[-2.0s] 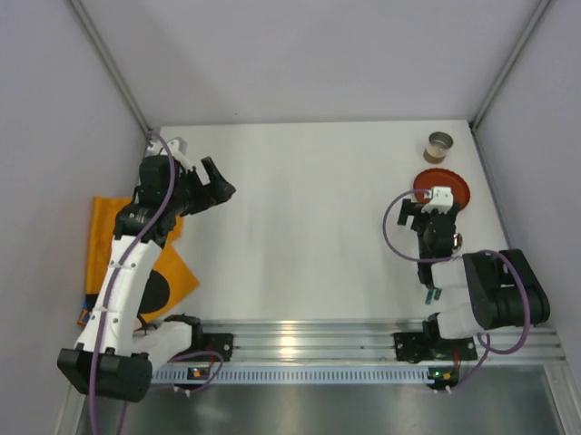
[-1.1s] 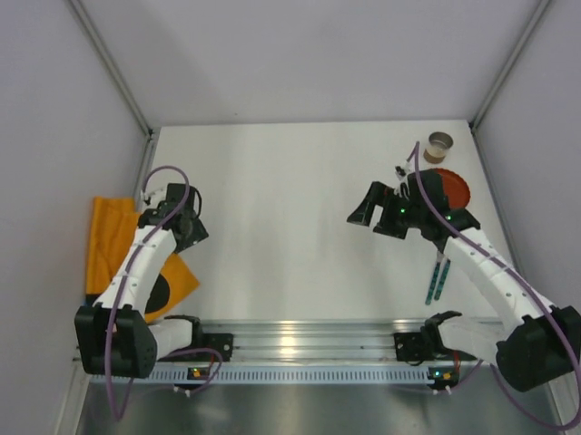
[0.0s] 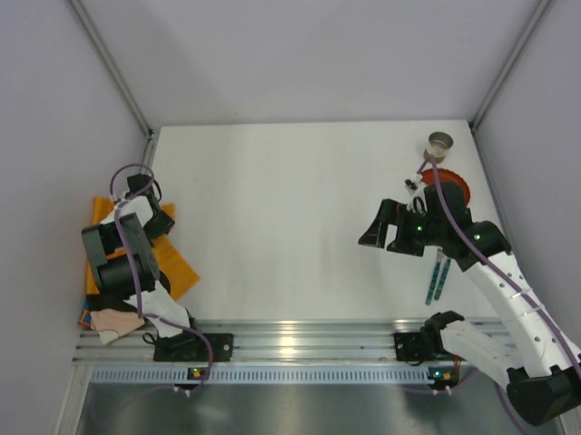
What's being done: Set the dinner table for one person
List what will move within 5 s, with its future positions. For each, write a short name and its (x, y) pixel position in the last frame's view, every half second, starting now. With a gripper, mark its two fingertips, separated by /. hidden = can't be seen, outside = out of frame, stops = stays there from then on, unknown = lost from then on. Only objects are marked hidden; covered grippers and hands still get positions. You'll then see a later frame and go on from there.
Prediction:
orange Mickey Mouse placemat: (129, 264) (138, 262) (210, 243) (258, 233) (271, 231) (271, 231) (272, 232) (290, 237) (294, 238) (294, 238) (299, 237)
robot's left gripper: (153, 247)/(166, 235) (179, 238)/(179, 238) (284, 218)/(284, 218) (344, 211)/(351, 209) (366, 181)/(388, 166) (274, 176)/(297, 159) (244, 199)/(269, 182) (248, 210)/(273, 194) (245, 224)/(272, 212) (245, 241)/(273, 231) (237, 238)/(266, 229)
robot's right gripper: (360, 240)/(387, 247) (362, 243)/(390, 250) (368, 243)/(395, 250) (376, 245)/(404, 254) (367, 247)/(394, 257) (351, 261)/(377, 272) (354, 261)/(355, 261) (380, 261)/(393, 266) (378, 259)/(408, 271) (347, 223)/(348, 223) (334, 222)/(335, 222)

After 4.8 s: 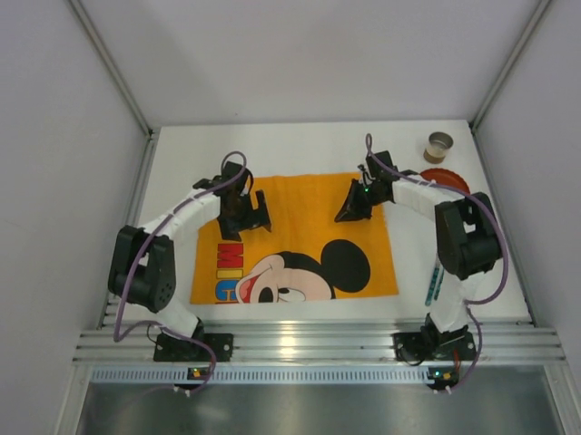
orange Mickey Mouse placemat: (294, 238) (308, 234) (319, 235) stops
red plate: (441, 190) (441, 190) (441, 190) (441, 190) (441, 190) (441, 190) (442, 190) (444, 195) (436, 207) (370, 219) (327, 230)
robot's left gripper: (241, 239)/(269, 230) (227, 235)/(256, 226) (230, 241)/(258, 232) (236, 238)/(263, 230) (226, 215)/(255, 202) (211, 256)/(240, 240) (196, 273)/(225, 254) (190, 282)/(220, 263) (194, 277)/(224, 260) (196, 263)/(227, 246) (185, 271)/(216, 253)
robot's right gripper: (336, 220)/(336, 220) (341, 221)/(341, 221) (360, 222)/(360, 222) (360, 220)/(369, 226) (398, 134)/(427, 147) (411, 170)/(433, 179) (411, 186)/(419, 188) (416, 190)/(416, 190) (419, 188)/(419, 188) (313, 204)/(313, 204) (297, 239)/(297, 239)

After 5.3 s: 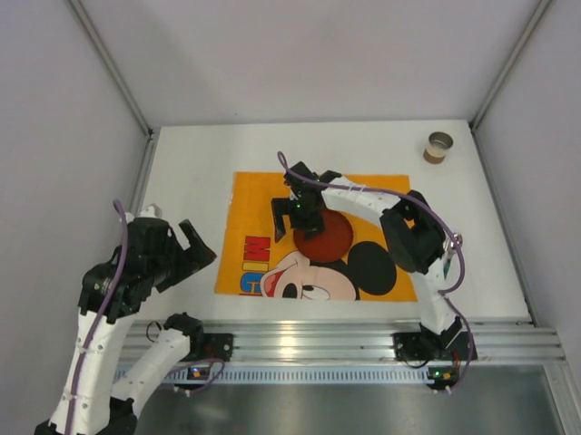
metal cup: (438, 147) (438, 147) (438, 147) (438, 147) (438, 147) (439, 147) (438, 149) (420, 141) (388, 159) (382, 187) (381, 188)
robot's left gripper: (183, 273)/(214, 254) (187, 249)/(219, 231) (214, 224)/(239, 210) (217, 204)/(245, 191) (211, 204)/(239, 192) (214, 199)/(242, 187) (220, 193)/(247, 182) (225, 196)/(250, 184) (220, 217)/(245, 206) (215, 228)/(241, 216) (218, 231)/(244, 219)
robot's right gripper: (277, 241)/(304, 239) (341, 135)/(369, 145) (427, 133)/(453, 154) (437, 158)/(459, 180) (432, 134)/(451, 155) (438, 141)/(452, 159) (440, 161)/(443, 164) (427, 149)/(430, 151) (383, 183)/(386, 184) (382, 194)/(398, 198) (397, 166)/(423, 176)

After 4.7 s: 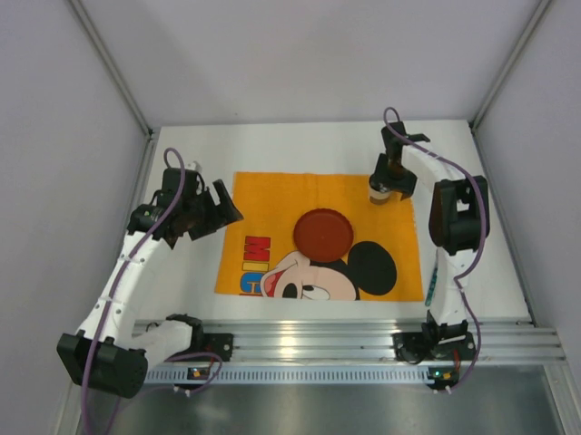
green-handled fork: (436, 271) (436, 271) (436, 271) (436, 271) (437, 268) (424, 220) (405, 202) hidden (392, 203) (373, 202) (327, 199)
green-handled spoon: hidden hidden (448, 266) (448, 266) (462, 271) (467, 273) stops
robot's left gripper: (216, 229)/(241, 217) (221, 235)/(246, 224) (224, 266)/(248, 255) (221, 267)/(246, 256) (221, 266)/(245, 255) (233, 233)/(260, 223) (321, 208)/(351, 221) (352, 231)/(377, 252) (361, 237)/(376, 251) (359, 238)/(363, 242) (359, 239)/(362, 242)
robot's right gripper: (379, 193)/(400, 198) (439, 176)/(464, 191) (431, 262)/(443, 272) (432, 266)/(441, 274) (438, 271)/(439, 272) (446, 196)/(447, 197) (392, 211)/(392, 211) (385, 214)/(386, 215) (382, 215)/(383, 216) (382, 217)/(383, 217) (369, 200)/(397, 216)

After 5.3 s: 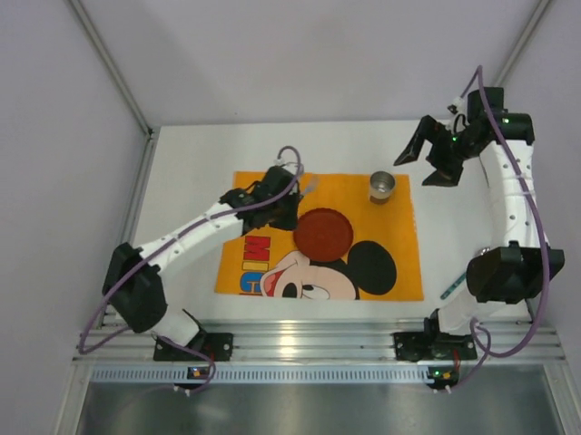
green-handled fork: (295, 198) (255, 228) (257, 239) stops
green-handled spoon: (467, 273) (467, 273) (467, 273) (467, 273) (467, 273) (467, 274) (470, 269) (442, 241) (384, 244) (370, 245) (369, 238)
robot's left gripper: (294, 224)/(297, 225) (257, 248)/(261, 248) (257, 262)/(261, 261) (250, 265)/(265, 261) (249, 249)/(263, 245) (246, 251)/(260, 248) (245, 252)/(259, 249) (243, 251)/(262, 247) (239, 253)/(257, 247) stops
robot's right gripper: (396, 165)/(423, 183) (401, 200)/(427, 220) (402, 210)/(429, 230) (409, 225)/(436, 247) (451, 259)/(473, 287) (458, 272)/(475, 296) (466, 280)/(466, 281) (447, 226)/(448, 226) (382, 249)/(383, 249) (370, 246)/(371, 246) (366, 240)/(377, 240)

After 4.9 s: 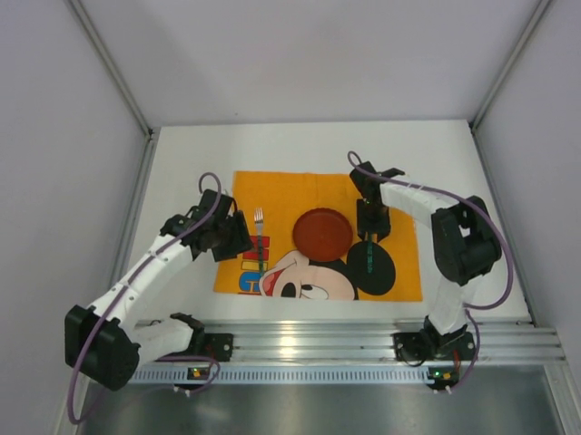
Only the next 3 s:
robot's left gripper: (236, 255)/(254, 249) (234, 213)/(254, 208) (200, 218)/(221, 216) (199, 223)/(214, 221) (190, 213)/(216, 211) stops
robot's right gripper: (365, 240)/(377, 240) (356, 218)/(378, 217) (383, 220)/(415, 221) (370, 227)/(401, 223) (364, 231)/(396, 224) (350, 219)/(383, 213) (352, 240)/(383, 235)

